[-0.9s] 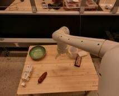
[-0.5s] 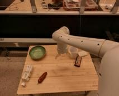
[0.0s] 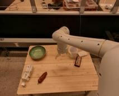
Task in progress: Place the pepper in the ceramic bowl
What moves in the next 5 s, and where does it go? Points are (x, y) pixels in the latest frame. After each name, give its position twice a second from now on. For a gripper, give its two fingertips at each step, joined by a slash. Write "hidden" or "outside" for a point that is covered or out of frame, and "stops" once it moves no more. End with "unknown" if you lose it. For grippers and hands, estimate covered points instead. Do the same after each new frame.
robot's right gripper: (69, 56)/(56, 58) (69, 56)/(56, 58) (69, 56)/(56, 59) (65, 60)/(51, 60) (56, 71)/(41, 70) (51, 75)/(37, 73) (48, 77)/(34, 75) (47, 77)/(35, 76) (46, 78)/(38, 77) (45, 77)/(38, 77) (43, 77)/(39, 76)

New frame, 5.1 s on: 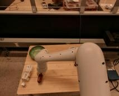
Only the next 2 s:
dark red pepper: (40, 77) (42, 66) (40, 61) (39, 55) (37, 49)
robot's right gripper: (43, 76)/(39, 76) (43, 65)/(39, 64) (39, 52)/(36, 50) (37, 51)/(33, 49) (40, 50)/(34, 46)

